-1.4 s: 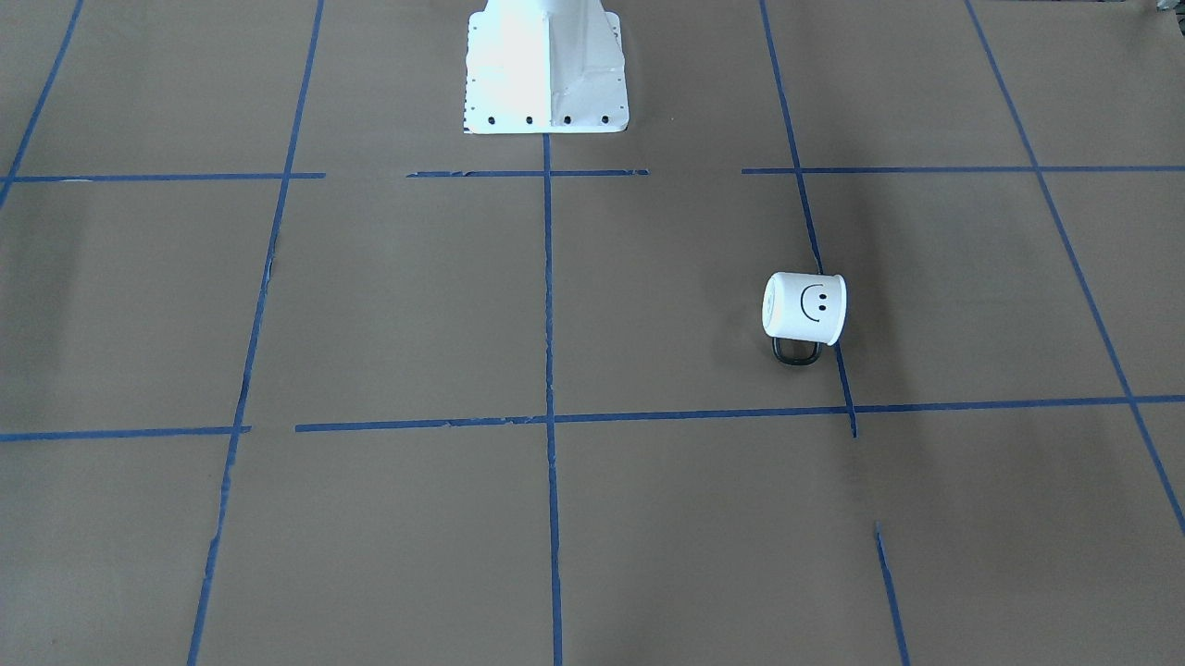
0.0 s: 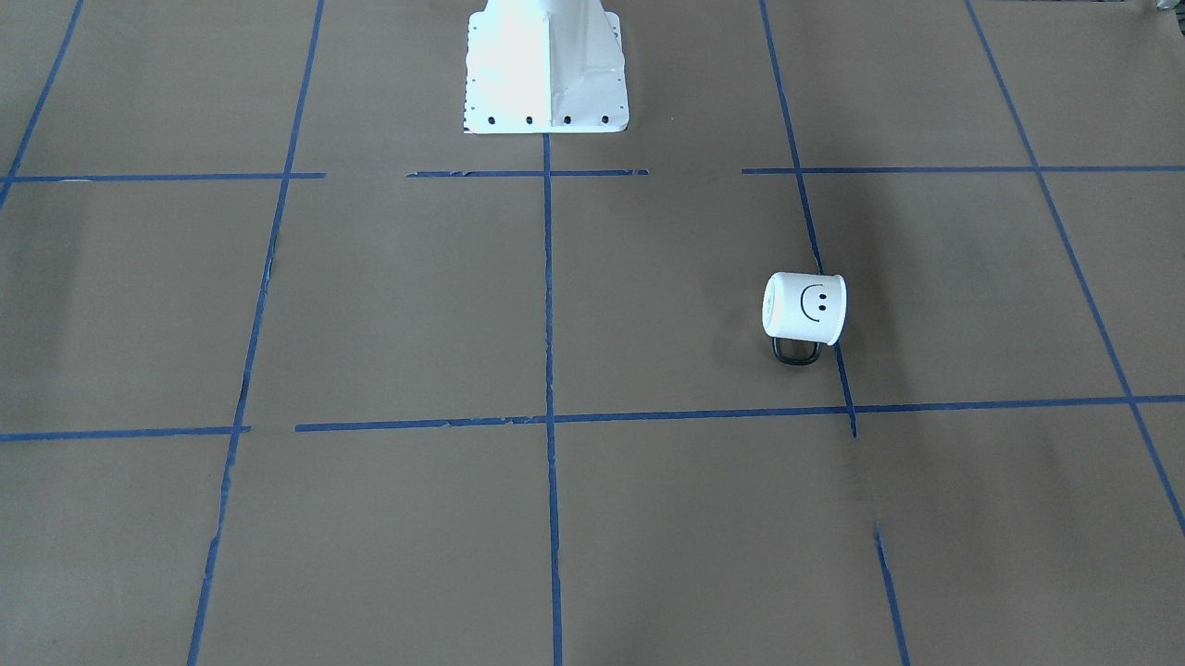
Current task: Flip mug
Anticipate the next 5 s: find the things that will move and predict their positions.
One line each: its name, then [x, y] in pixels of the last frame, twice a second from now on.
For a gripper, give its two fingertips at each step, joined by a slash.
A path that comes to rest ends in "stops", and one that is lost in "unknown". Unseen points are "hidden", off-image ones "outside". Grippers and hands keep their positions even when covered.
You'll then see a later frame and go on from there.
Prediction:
robot's left gripper: outside [1158, 289]/[1108, 274] [1135, 295]/[1089, 275] [1087, 279]/[1053, 257] [1018, 276]/[993, 255] [952, 279]/[938, 257] [905, 303]/[892, 280] [860, 312]/[832, 284] [867, 314]/[835, 284] [851, 323]/[819, 293] [840, 322]/[811, 296]

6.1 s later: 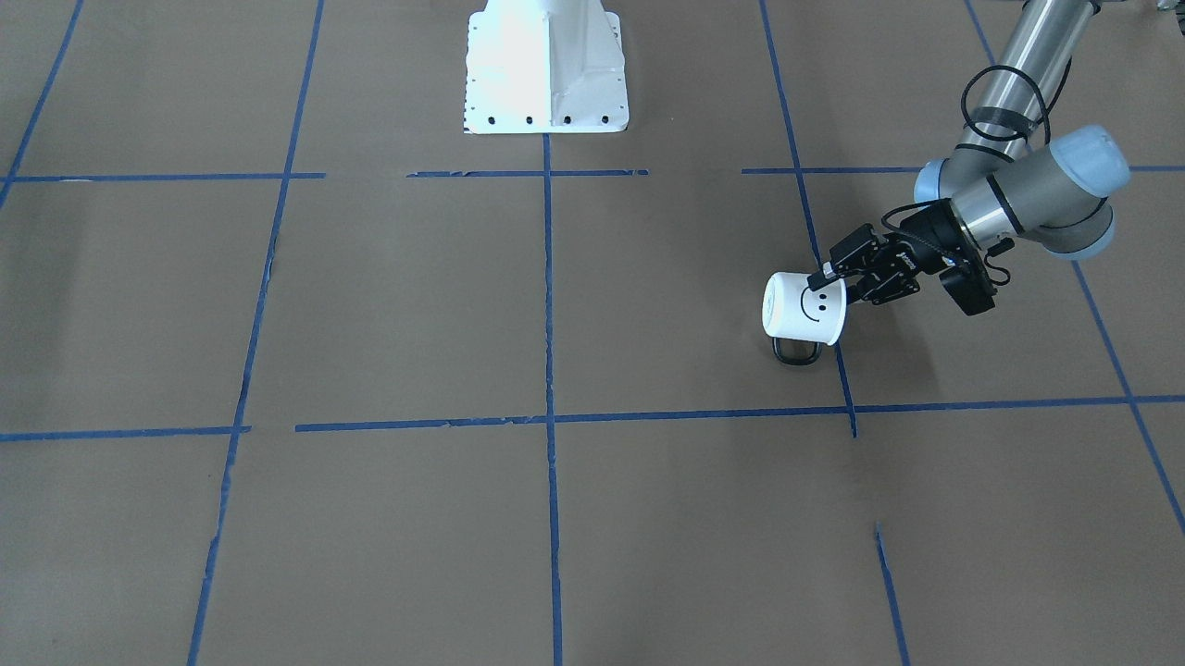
white smiley mug: [804, 313] [805, 305] [789, 288] [743, 252] [696, 249] [648, 265] [600, 281] [565, 289] [542, 290] stops
robot's left gripper: [829, 304]/[808, 285] [815, 297]/[804, 287] [784, 259]/[783, 257] [744, 223]/[742, 221] [698, 237]/[695, 235] [626, 257]/[622, 256] [573, 268]/[569, 266] [533, 270]/[528, 269] [500, 282]/[496, 282] [503, 284]/[498, 284] [517, 288]/[513, 287]

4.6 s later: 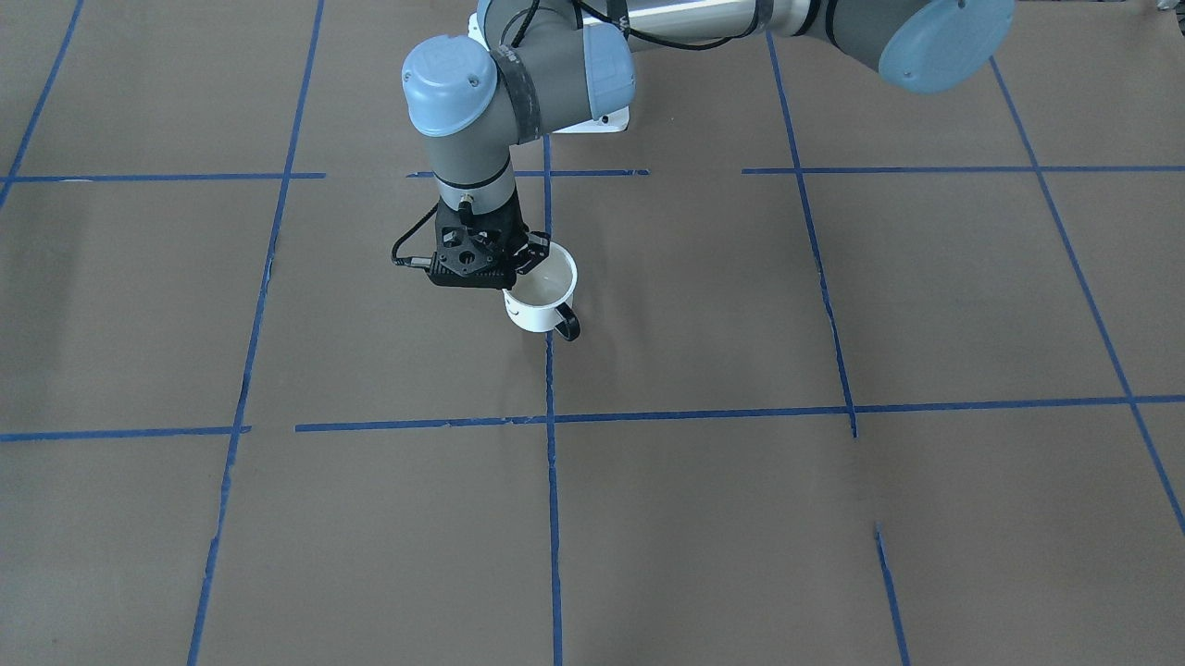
robot's left gripper: [507, 285]/[502, 284] [521, 288]/[516, 288] [529, 286]/[508, 284] [541, 274]/[479, 269] [560, 250]/[487, 238] [676, 271]/[594, 253] [854, 326]/[770, 300] [1067, 344]/[978, 318] outside outside outside

